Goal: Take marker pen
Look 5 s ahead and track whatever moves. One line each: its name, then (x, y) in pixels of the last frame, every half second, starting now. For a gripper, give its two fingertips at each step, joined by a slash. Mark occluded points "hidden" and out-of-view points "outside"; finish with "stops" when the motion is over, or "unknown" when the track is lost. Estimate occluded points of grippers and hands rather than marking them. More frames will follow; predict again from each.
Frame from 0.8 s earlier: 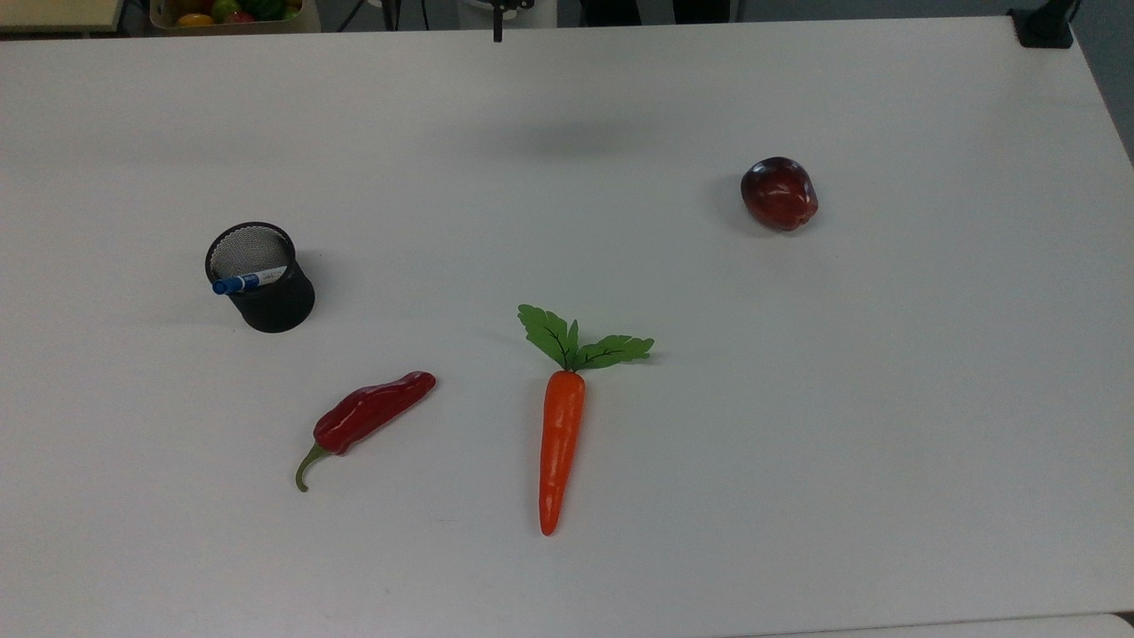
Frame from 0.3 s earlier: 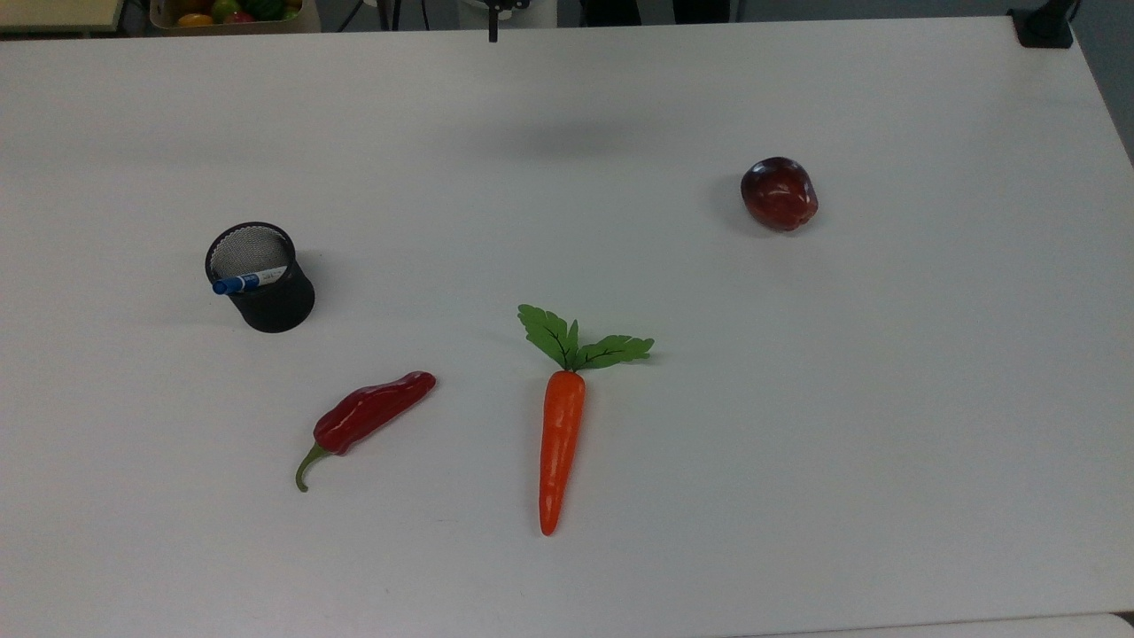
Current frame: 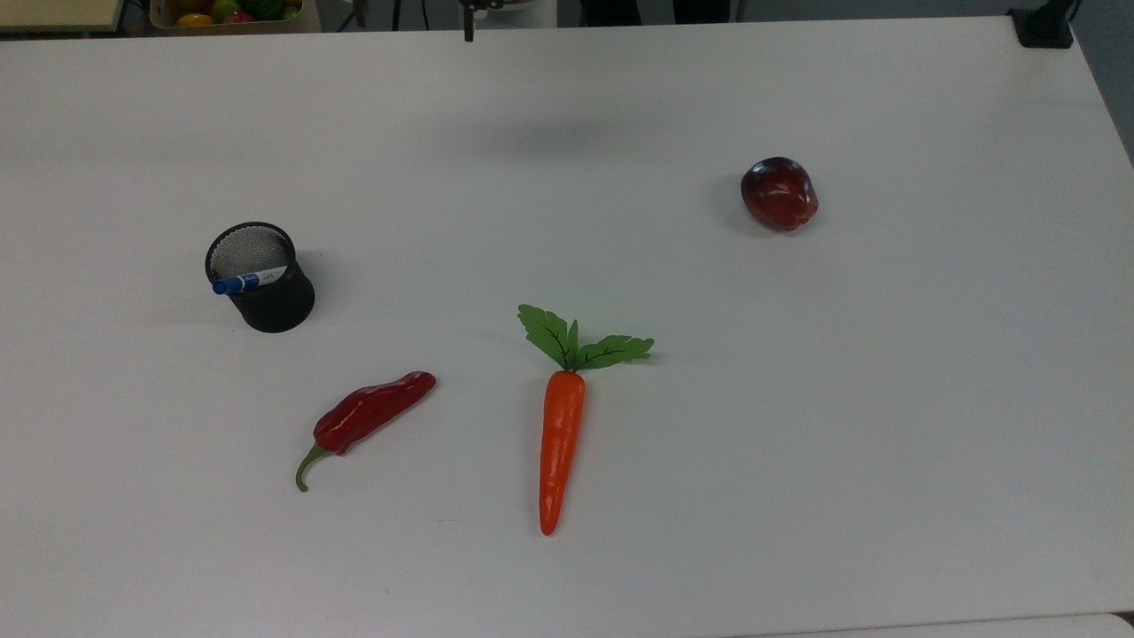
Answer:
blue and white marker pen: (253, 278) (253, 278) (253, 278) (253, 278) (253, 278) (247, 277) (239, 275) (195, 238) (258, 210) (413, 178) (527, 159)
gripper: (366, 26)/(462, 37) (246, 36)/(342, 53) (153, 149)/(238, 176) (162, 239)/(227, 266) (196, 284)/(251, 305) (209, 297)/(238, 308) (208, 297)/(224, 303) (153, 250)/(170, 257) (164, 209)/(183, 216) (403, 205)/(422, 208) (534, 194)/(551, 195)

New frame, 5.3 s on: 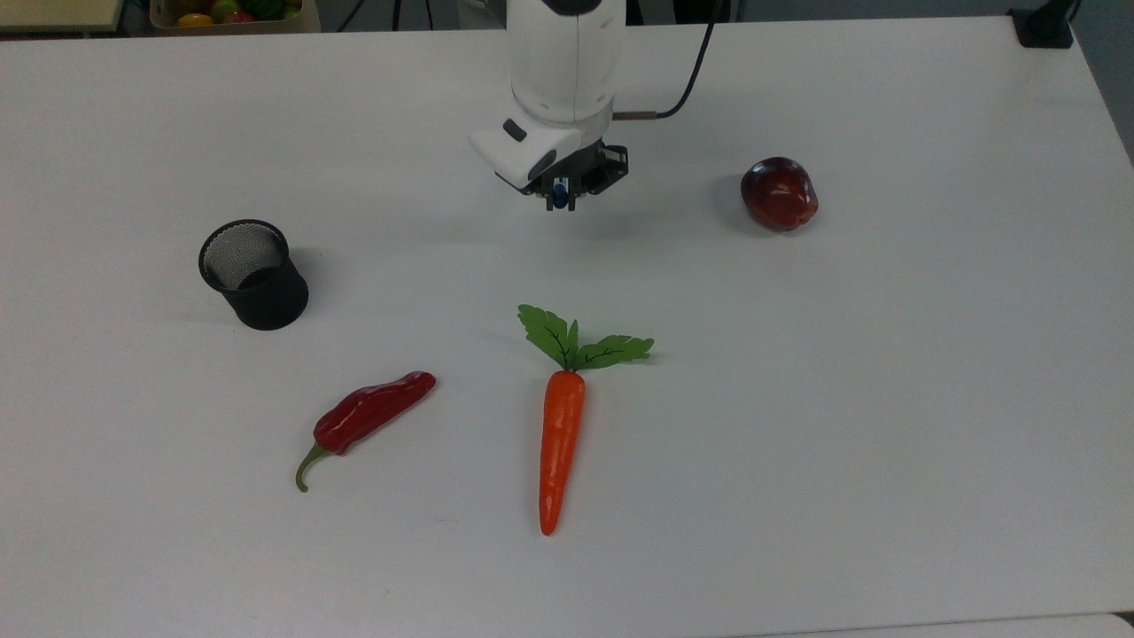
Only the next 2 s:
blue and white marker pen: (562, 156) (571, 204) (572, 224) stops
gripper: (554, 211)/(570, 211) (570, 256)/(586, 256) (540, 256)/(603, 254) (508, 215)/(590, 216) (423, 88)/(515, 98)

